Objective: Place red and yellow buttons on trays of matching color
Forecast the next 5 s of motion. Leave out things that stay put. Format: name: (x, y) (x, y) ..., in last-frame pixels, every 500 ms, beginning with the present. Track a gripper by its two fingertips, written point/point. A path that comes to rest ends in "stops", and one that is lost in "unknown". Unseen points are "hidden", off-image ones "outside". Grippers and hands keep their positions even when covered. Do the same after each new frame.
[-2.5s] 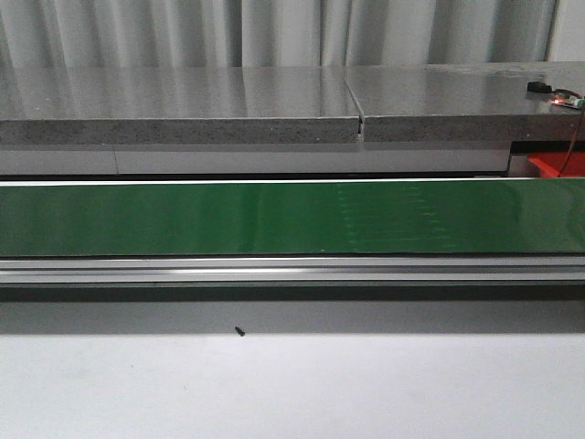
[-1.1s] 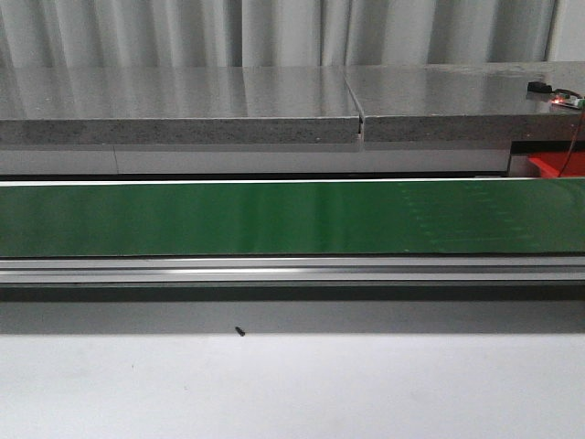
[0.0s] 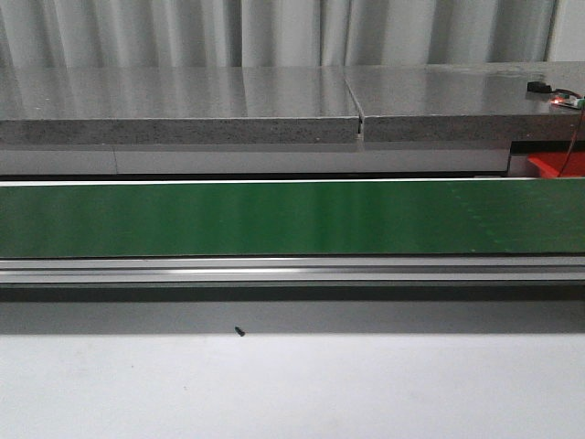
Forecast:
red push button: hidden hidden hidden hidden (6, 218) (22, 212) (38, 206) (64, 203) (95, 202) (128, 202) (161, 202)

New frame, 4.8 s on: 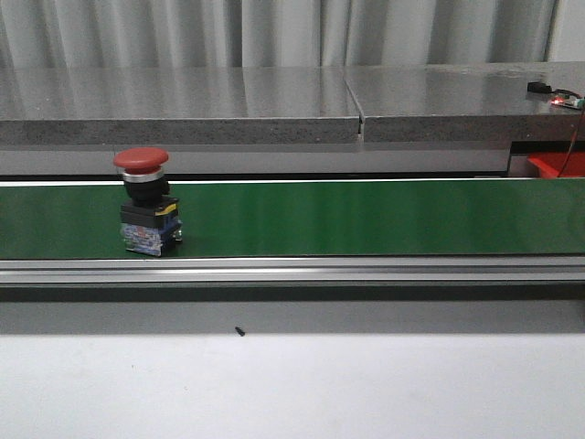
red push button: (148, 202) (179, 202) (210, 201) (241, 201) (271, 200) (303, 200) (334, 199) (364, 199) (400, 183) (463, 126) hidden
yellow push button: hidden hidden hidden hidden (13, 191) (28, 191) (54, 190) (82, 189) (109, 189) (139, 189) (168, 188)
robot's right gripper: outside outside outside outside outside (530, 43)/(572, 45) (424, 121)/(461, 116) (382, 166)/(412, 162) (380, 166)/(401, 163) (509, 72)/(540, 73) outside

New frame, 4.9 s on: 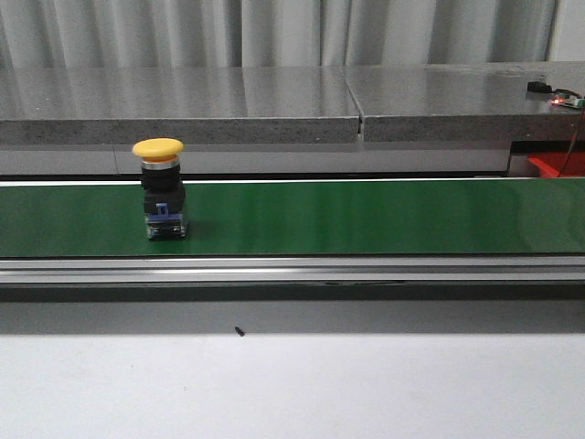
yellow push button: (163, 188) (191, 188) (222, 188) (252, 187) (280, 187) (308, 187) (339, 187) (368, 186) (397, 186) (428, 186) (458, 185)
robot's right gripper: outside outside outside outside outside outside outside outside outside (525, 135)/(575, 127) (467, 178)/(516, 171)

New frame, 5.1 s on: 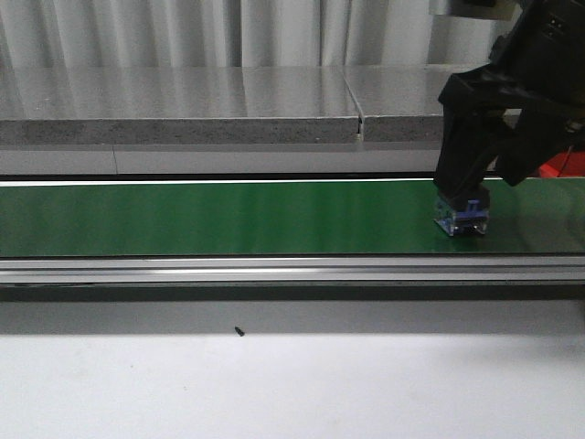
yellow push button: (464, 185) (479, 184) (529, 127) hidden hidden hidden hidden hidden hidden hidden hidden
robot's right gripper: (460, 179)/(509, 173) (462, 172)/(492, 168) (497, 115)/(530, 111) outside outside outside outside outside outside outside outside

